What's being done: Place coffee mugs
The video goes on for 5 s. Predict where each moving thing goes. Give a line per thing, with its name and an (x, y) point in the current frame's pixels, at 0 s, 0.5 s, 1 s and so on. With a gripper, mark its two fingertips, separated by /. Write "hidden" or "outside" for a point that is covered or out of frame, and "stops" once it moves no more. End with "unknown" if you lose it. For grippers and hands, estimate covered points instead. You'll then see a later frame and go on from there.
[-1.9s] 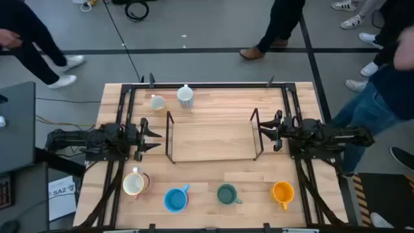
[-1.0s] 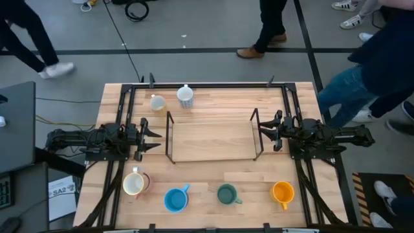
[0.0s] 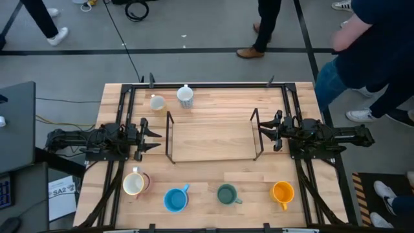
robot's right gripper: (257, 128)/(258, 123) (257, 128)/(258, 123) (260, 121)/(261, 117) (268, 116)/(269, 108) (268, 125)/(266, 115) (266, 147)/(263, 138) (277, 180)/(278, 170) (286, 188)/(288, 177) (287, 184)/(289, 173) (285, 185)/(288, 175) (283, 187)/(284, 183)

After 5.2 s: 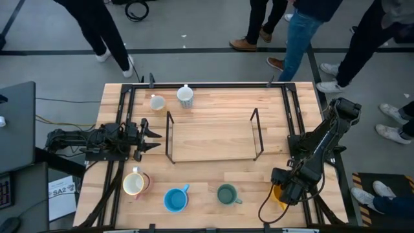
yellow mug: (283, 194) (282, 199) (276, 210) (254, 178) (242, 149) (237, 121) (241, 121) (244, 122) stops
robot's right gripper: (284, 186)/(284, 184) (284, 191)/(284, 190) (276, 199)/(276, 198) (251, 168)/(251, 167) (237, 130)/(236, 129) (235, 112)/(235, 112) (239, 113)/(239, 112) (242, 116)/(242, 116) stops

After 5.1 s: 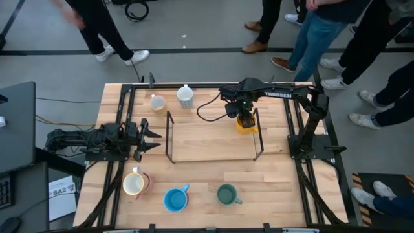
robot's right gripper: (243, 119)/(241, 113) (243, 119)/(241, 112) (239, 110)/(238, 102) (212, 86)/(214, 79) (197, 78)/(201, 72) (192, 89)/(196, 84) (190, 94)/(195, 89) (190, 93)/(194, 90) (194, 95)/(196, 92) (195, 93)/(195, 93) (196, 91)/(196, 91)

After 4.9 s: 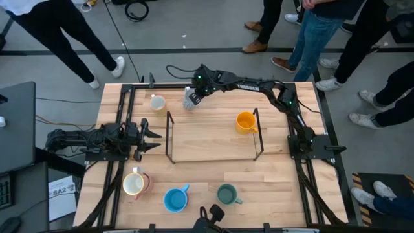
white patterned mug: (190, 98) (195, 92) (208, 107) (229, 137) (240, 148) (243, 147) stops
robot's right gripper: (196, 93)/(196, 92) (200, 86)/(200, 86) (212, 100)/(212, 100) (227, 133)/(227, 132) (234, 144)/(233, 144) (237, 143)/(237, 142) stops

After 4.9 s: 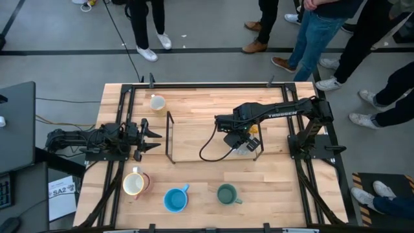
robot's left gripper: (162, 137)/(161, 144) (162, 137)/(161, 144) (162, 137)/(161, 144) (162, 137)/(161, 144) (162, 137)/(161, 144) (162, 137)/(161, 144) (155, 131)/(152, 138) (170, 160)/(167, 167) (172, 181)/(170, 188) (174, 184)/(174, 191) (174, 189)/(173, 196)
robot's right gripper: (238, 140)/(237, 139) (239, 141)/(236, 139) (241, 142)/(237, 138) (237, 139)/(233, 134) (226, 154)/(223, 147) (225, 173)/(223, 166) (223, 180)/(221, 173) (221, 174)/(220, 167) stops

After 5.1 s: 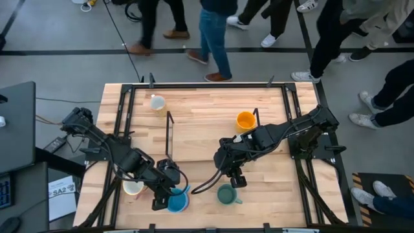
blue mug: (176, 199) (176, 199) (176, 199) (176, 200) (177, 200) (177, 200) (175, 202) (174, 202) (185, 180) (194, 139) (195, 126)
robot's left gripper: (175, 188)/(174, 195) (175, 187)/(175, 194) (176, 185)/(176, 192) (174, 189)/(174, 196) (174, 189)/(174, 196) (174, 189)/(174, 196) (174, 192)/(174, 193) (173, 190)/(173, 191) (187, 165)/(186, 166) (196, 124)/(196, 126) (200, 120)/(200, 121)
robot's right gripper: (222, 175)/(220, 168) (222, 175)/(220, 168) (222, 175)/(220, 168) (222, 175)/(220, 168) (221, 175)/(220, 168) (221, 175)/(220, 168) (221, 175)/(220, 168) (221, 175)/(220, 168) (236, 172)/(233, 165) (245, 157)/(243, 150) (242, 148)/(241, 141)

